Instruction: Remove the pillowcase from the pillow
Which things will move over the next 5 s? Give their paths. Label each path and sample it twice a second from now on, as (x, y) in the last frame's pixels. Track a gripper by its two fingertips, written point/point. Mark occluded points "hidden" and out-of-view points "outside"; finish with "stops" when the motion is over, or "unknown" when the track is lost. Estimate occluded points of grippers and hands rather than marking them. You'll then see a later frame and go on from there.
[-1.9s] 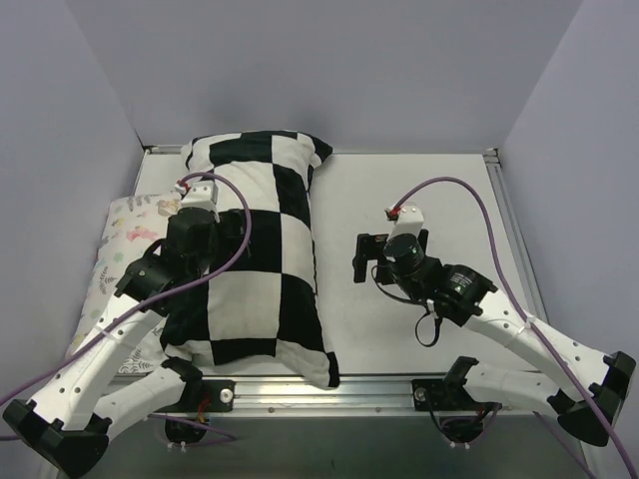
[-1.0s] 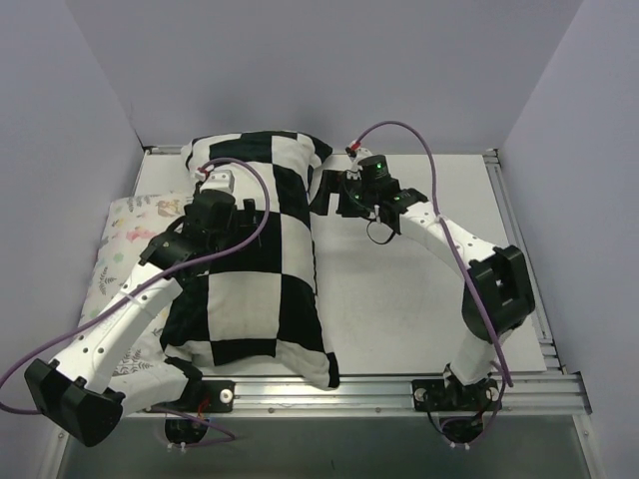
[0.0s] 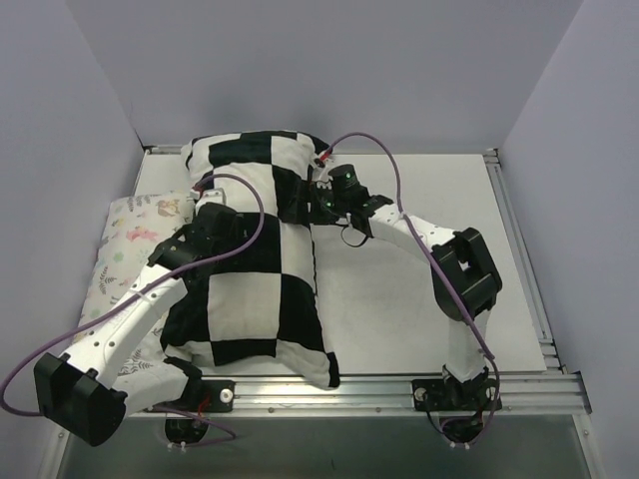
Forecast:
black and white checkered pillowcase: (253, 256) (299, 254) (324, 240) (323, 232) (326, 233) (319, 232) (312, 232) (312, 230) stops
robot's left gripper: (215, 256)/(245, 251) (254, 248)/(254, 248) (288, 197)/(288, 197) (274, 187)/(297, 185) (349, 181)/(382, 186) (382, 205)/(413, 212) (377, 210)/(404, 215) (351, 213)/(351, 213) (304, 232)/(304, 232) (312, 232)/(312, 232) (312, 231)/(312, 231)
robot's right gripper: (282, 220)/(302, 221) (325, 236)/(327, 236) (321, 251)/(323, 251) (325, 237)/(356, 233) (440, 215)/(467, 238) (426, 242)/(427, 244) (411, 245)/(413, 247) (417, 248)/(420, 250) (413, 248)/(418, 252) (370, 236)/(406, 237) (419, 240)/(422, 241)

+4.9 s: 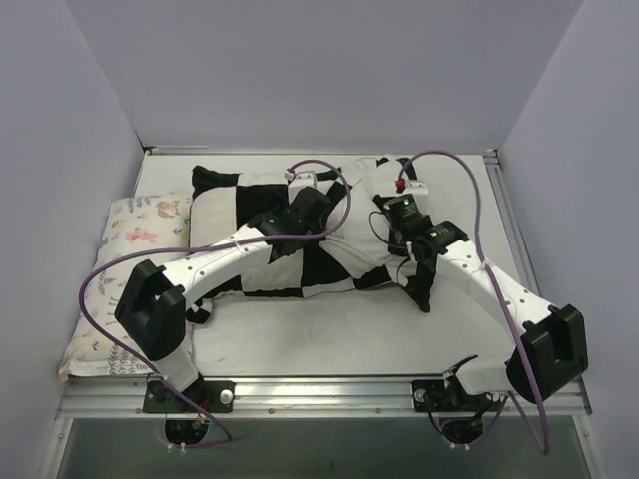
black and white checkered pillowcase: (308, 231) (305, 231) (300, 228) (300, 228) (300, 228) (299, 227) (294, 227) (294, 235) (294, 245) (292, 252) (285, 256)
white pillow: (310, 231) (310, 231) (305, 228) (305, 228) (305, 228) (304, 227) (302, 225) (301, 233) (301, 243) (303, 251) (305, 255)
robot's left gripper: (314, 232)/(314, 232) (312, 235)/(312, 235) (319, 227)/(320, 227) (332, 209)/(358, 217) (363, 225)/(392, 240) (373, 221)/(373, 221) (346, 189)/(346, 189) (335, 233)/(335, 233) (341, 247)/(341, 247) (348, 259)/(348, 259) (320, 276)/(320, 276)
robot's right gripper: (396, 241)/(402, 242) (417, 259)/(419, 261) (400, 243)/(401, 244) (395, 240)/(396, 242) (396, 243)/(398, 244) (397, 240)/(399, 241) (412, 246)/(414, 248) (403, 249)/(407, 251) (406, 243)/(435, 253) (419, 239)/(423, 240) (411, 240)/(414, 242)

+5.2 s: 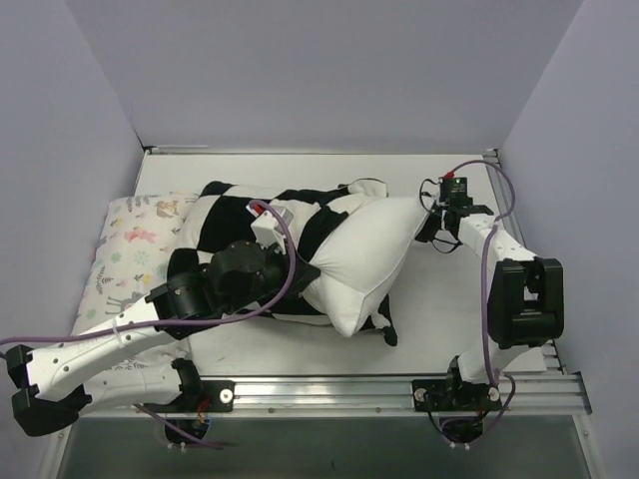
black and white checkered pillowcase: (280, 255) (306, 249) (312, 241) (312, 237) (312, 236) (309, 232) (309, 232) (300, 224) (294, 224) (299, 238) (300, 240)
white pillow: (305, 255) (325, 244) (329, 233) (329, 229) (329, 228) (329, 227) (329, 227) (330, 216) (337, 214) (333, 235) (336, 242)
robot's left gripper: (319, 269)/(319, 269) (384, 231)/(384, 231) (388, 220)/(388, 220) (397, 214)/(397, 214) (389, 218)/(401, 220) (283, 210)/(315, 209) (275, 231)/(278, 231) (237, 208)/(237, 208) (228, 209)/(228, 209) (250, 242)/(250, 242) (243, 261)/(243, 261)
robot's right gripper: (396, 227)/(402, 232) (444, 199)/(465, 223) (417, 211)/(443, 231) (402, 246)/(432, 262) (412, 239)/(415, 241) (420, 235)/(424, 237) (420, 232)/(425, 234) (428, 220)/(432, 223) (440, 210)/(444, 213) (415, 245)/(448, 259) (413, 207)/(448, 222)

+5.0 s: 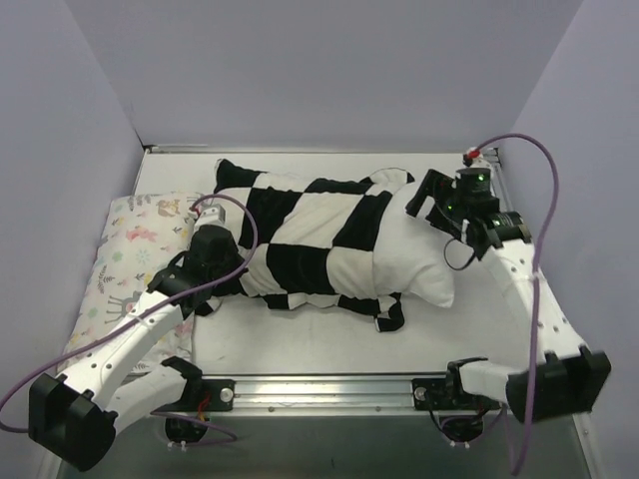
black and white checkered pillowcase: (301, 241) (298, 242) (298, 244) (300, 247) (307, 254) (308, 256) (315, 255) (315, 258) (308, 250) (312, 229) (315, 222)
white pillow: (336, 242) (336, 245) (336, 249) (339, 250) (345, 252) (347, 253) (348, 254) (352, 254) (345, 246) (336, 229) (336, 226)
robot's left gripper: (243, 262)/(243, 262) (241, 207)/(267, 203) (288, 199)/(308, 201) (268, 184)/(268, 184) (244, 192)/(245, 192) (237, 204)/(267, 202) (270, 295)/(298, 299) (289, 268)/(289, 268) (267, 195)/(267, 195) (292, 178)/(292, 178) (291, 167)/(313, 164)
robot's right gripper: (407, 207)/(441, 223) (399, 230)/(402, 231) (394, 234)/(398, 235) (418, 224)/(423, 226) (435, 223)/(439, 226) (429, 221)/(464, 237) (413, 269)/(452, 279) (421, 252)/(425, 253) (433, 214)/(437, 215) (396, 196)/(426, 208) (431, 188)/(467, 206)

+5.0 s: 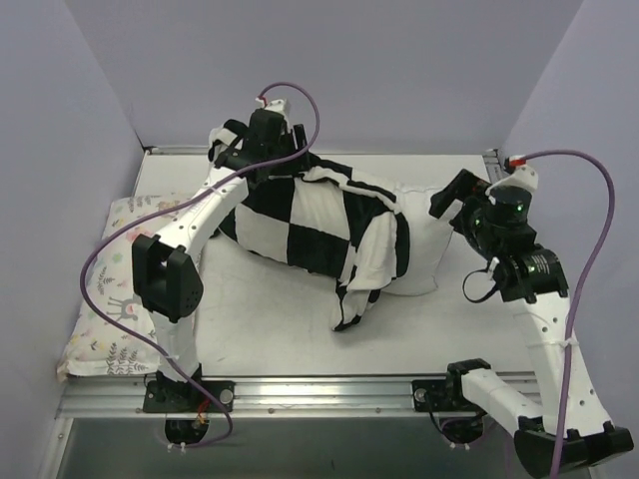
black and white checkered pillowcase: (316, 222) (316, 222) (315, 221) (310, 215) (305, 212) (299, 210) (284, 208) (287, 206) (295, 207) (313, 215) (317, 213)
white pillow: (336, 226) (336, 226) (335, 225) (334, 223) (335, 223) (340, 222) (340, 221) (342, 220) (346, 219) (366, 226) (368, 226)
robot's left gripper: (292, 166)/(313, 164) (295, 166)/(318, 163) (291, 164)/(321, 163) (283, 199)/(315, 203) (304, 203)/(304, 203) (244, 191)/(244, 191) (248, 202)/(248, 202) (262, 201)/(262, 201) (268, 203)/(270, 202) (277, 223)/(305, 224) (291, 234)/(291, 234)
robot's right gripper: (431, 195)/(467, 213) (404, 237)/(433, 252) (408, 233)/(412, 235) (408, 235)/(413, 237) (410, 238)/(415, 240) (428, 232)/(433, 235) (431, 221)/(445, 228) (369, 258)/(405, 260) (380, 251)/(383, 252) (406, 239)/(410, 240) (414, 240)/(418, 241)

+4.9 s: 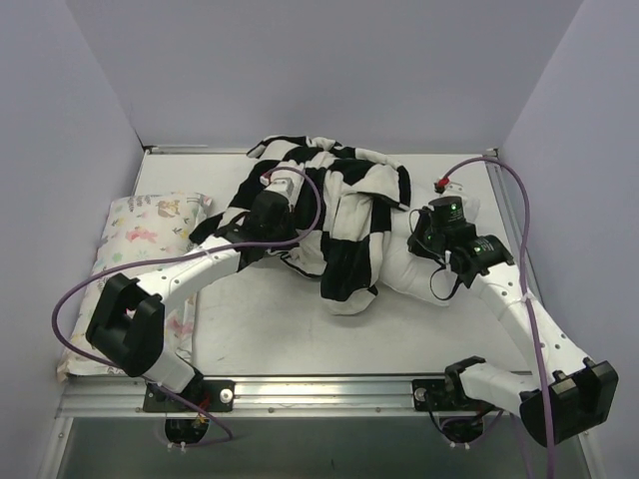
black and white checkered pillowcase: (316, 215) (313, 207) (293, 205) (292, 206) (289, 210) (294, 214) (312, 230) (312, 235) (285, 237) (282, 238) (285, 230)
white pillow: (368, 227) (362, 228) (341, 237) (344, 237) (355, 233) (361, 235) (370, 253) (370, 258) (355, 252) (350, 250) (350, 249)
robot's left gripper: (297, 237)/(297, 237) (242, 210)/(242, 210) (255, 226)/(255, 226) (260, 227)/(260, 227) (229, 191)/(229, 191) (221, 198)/(232, 193) (294, 185)/(325, 192) (358, 226)/(369, 231) (279, 184)/(279, 184) (278, 199)/(308, 202) (249, 280)/(280, 282)
robot's right gripper: (411, 241)/(415, 242) (438, 231)/(442, 233) (381, 244)/(415, 244) (333, 277)/(366, 258) (395, 231)/(399, 231) (413, 233)/(417, 233) (417, 254)/(421, 254) (410, 273)/(414, 273) (407, 262)/(411, 262) (407, 260)/(411, 260) (408, 256)/(412, 256)

